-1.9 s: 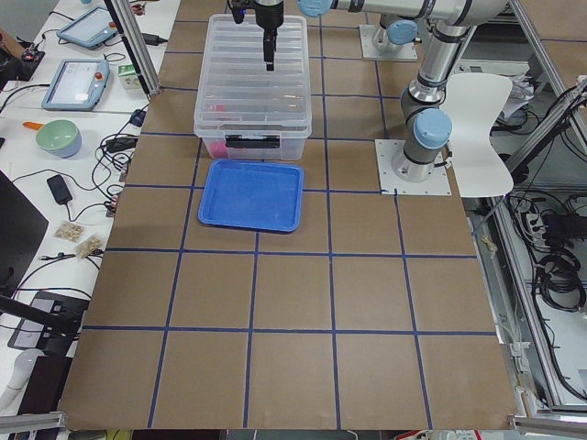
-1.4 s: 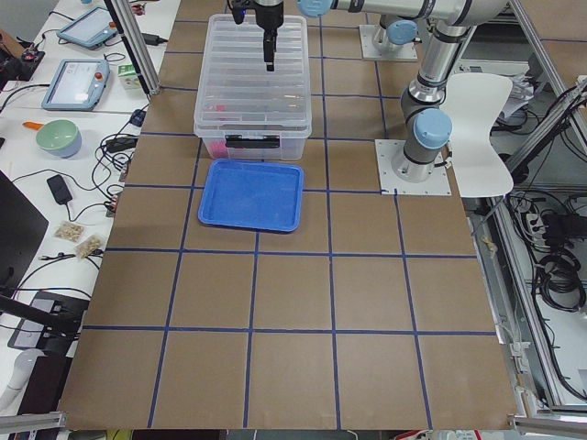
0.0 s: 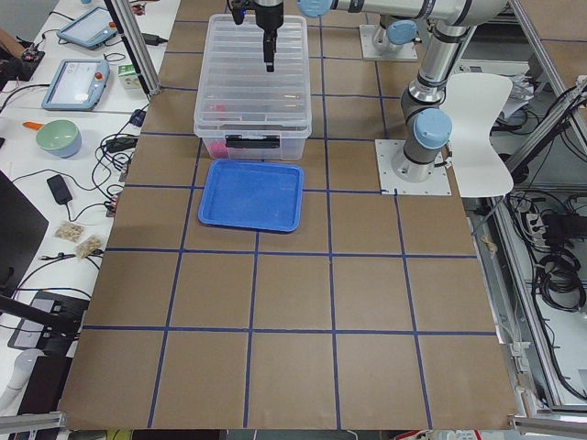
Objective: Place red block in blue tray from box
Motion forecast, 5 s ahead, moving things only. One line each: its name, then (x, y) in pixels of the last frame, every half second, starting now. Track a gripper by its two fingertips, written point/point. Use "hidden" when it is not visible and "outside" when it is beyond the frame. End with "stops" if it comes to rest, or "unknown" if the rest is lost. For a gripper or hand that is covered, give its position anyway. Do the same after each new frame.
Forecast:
clear plastic box lid: (255, 71) (255, 71) (255, 71) (255, 71) (255, 69) (255, 67) (255, 59) (256, 50) (256, 41) (257, 31) (257, 29)
robot's left gripper: (271, 72)/(273, 55) (271, 72)/(273, 55) (271, 73)/(273, 55) (271, 74)/(274, 56) (272, 74)/(274, 56) (272, 74)/(274, 56) (272, 74)/(274, 56) (272, 75)/(274, 57) (273, 85)/(275, 67) (275, 103)/(277, 86) (277, 118)/(279, 100)
robot's right gripper: outside (271, 8)/outside (267, 13)/(269, 0) (267, 18)/(269, 6) (267, 20)/(269, 8) (266, 19)/(268, 7) (264, 11)/outside (264, 2)/outside outside outside outside

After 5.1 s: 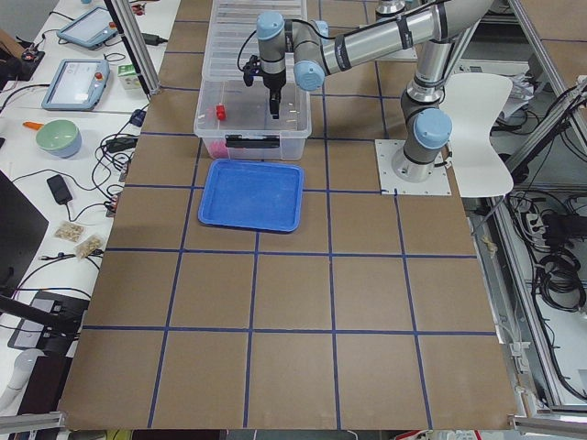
red block: hidden hidden hidden hidden hidden hidden (271, 126) (269, 131) (266, 136) (263, 142) (260, 163)
robot's left gripper: (277, 118)/(279, 100) (279, 125)/(281, 107) (281, 133)/(283, 115) (280, 139)/(282, 122) (277, 144)/(279, 127) (277, 142)/(277, 133) (275, 135)/(275, 129) (274, 117)/(274, 111) (266, 109)/(267, 102) (262, 137)/(264, 129) (256, 179)/(259, 171)

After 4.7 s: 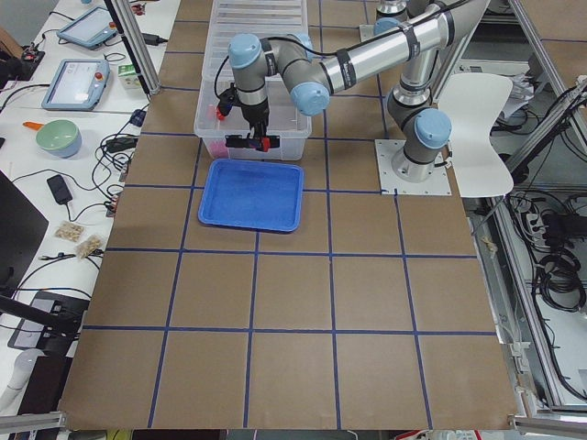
clear plastic box lid: (257, 28) (257, 28) (257, 29) (257, 31) (256, 35) (256, 40) (255, 57) (255, 62) (254, 68) stops
red block: (262, 144) (259, 172) (257, 197) stops
robot's left gripper: (261, 150)/(263, 143) (255, 188)/(258, 180) (257, 202)/(259, 194) (256, 208)/(259, 196) (254, 197)/(259, 180) (255, 157)/(261, 140) (259, 109)/(265, 94) (268, 82)/(272, 65) (269, 73)/(272, 56) stops
robot's right gripper: outside outside outside outside outside outside (262, 9)/outside (262, 14)/(266, 2) (261, 2)/outside outside outside

